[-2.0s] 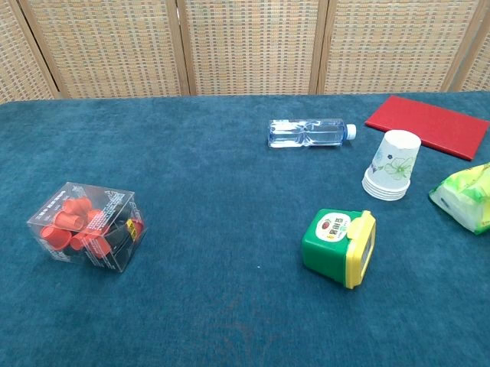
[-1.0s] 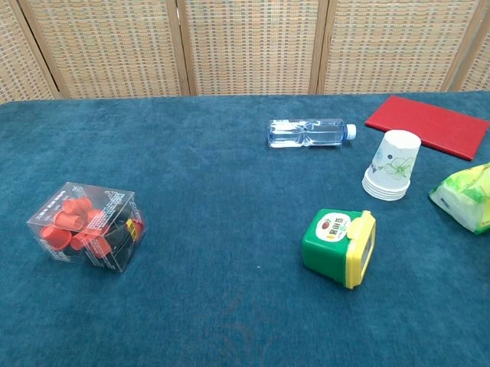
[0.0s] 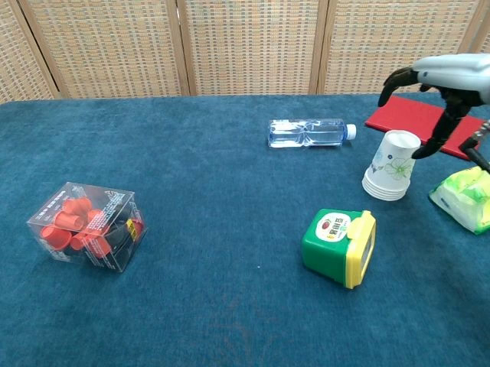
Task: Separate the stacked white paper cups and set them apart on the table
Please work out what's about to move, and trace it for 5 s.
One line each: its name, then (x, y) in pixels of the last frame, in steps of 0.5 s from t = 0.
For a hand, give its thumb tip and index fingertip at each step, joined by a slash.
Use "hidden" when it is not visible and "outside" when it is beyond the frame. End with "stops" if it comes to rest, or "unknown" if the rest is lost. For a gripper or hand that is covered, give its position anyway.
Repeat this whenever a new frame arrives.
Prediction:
stack of white paper cups with green flower print: (392, 165) (392, 165) (394, 166) (388, 163) (371, 141) (344, 90) (289, 59) (289, 47) (284, 42) (266, 34) (269, 39)
white paper cup with blue flower print: (390, 168) (390, 168) (392, 169) (386, 167) (368, 145) (340, 94) (284, 63) (284, 51) (279, 47) (261, 38) (265, 44)
left robot hand: outside outside outside outside outside outside outside (2, 148)/(8, 64) (77, 115)/(90, 70) (106, 86)/(116, 56) (139, 81)/(142, 63)
right robot hand: (413, 157)/(380, 105) (409, 168)/(380, 124) (407, 172)/(387, 135) (398, 170)/(385, 134) (383, 147)/(376, 109) (358, 93)/(361, 48) (302, 59)/(315, 10) (302, 45)/(316, 2) (297, 39)/(311, 0) (278, 28)/(292, 0) (281, 34)/(296, 0)

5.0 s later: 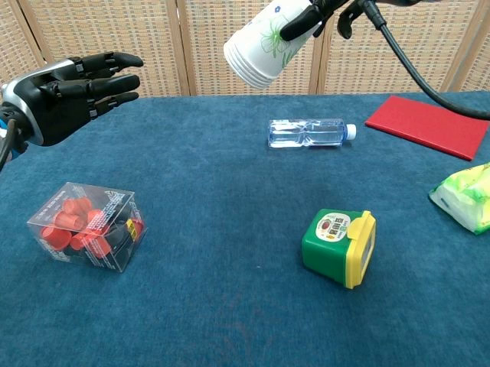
stack of white paper cups with green flower print: (269, 39) (272, 44) (272, 47) (263, 52) (261, 55) (265, 58) (267, 61) (268, 61) (277, 56) (291, 47) (325, 51)
white paper cup with blue flower print: (265, 44) (267, 48) (267, 52) (258, 57) (257, 60) (260, 63) (262, 65) (261, 66) (248, 75) (216, 90) (168, 102)
left robot hand: (139, 81)/(142, 63) (164, 79)/(164, 65) (191, 82)/(190, 71) (210, 86)/(207, 76) (225, 90)/(219, 79) (237, 90)/(228, 78) (236, 91)/(230, 80) (232, 88)/(227, 78) (220, 90)/(217, 80) (183, 102)/(181, 93) (136, 94)/(144, 79)
right robot hand: (281, 34)/(296, 0) (283, 41)/(298, 0) (284, 44)/(298, 0) (275, 49)/(289, 1) (274, 52)/(287, 5) (277, 56)/(290, 8) (279, 58)/(292, 10) (281, 59)/(294, 11) (288, 56)/(301, 8) (302, 49)/(318, 1) (338, 54)/(349, 3)

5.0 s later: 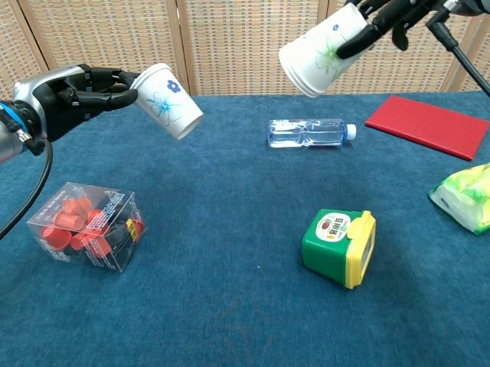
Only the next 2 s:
stack of white paper cups with green flower print: (325, 51) (378, 99) (402, 133) (371, 175) (375, 178)
white paper cup with blue flower print: (168, 102) (122, 128) (105, 173) (106, 169) (106, 169)
left robot hand: (136, 94)/(144, 79) (100, 111)/(100, 102) (54, 125)/(71, 98) (23, 146)/(38, 70) outside
right robot hand: (338, 54)/(349, 3) (391, 106)/(387, 63) (431, 135)/(417, 91) (458, 147)/(433, 94) outside

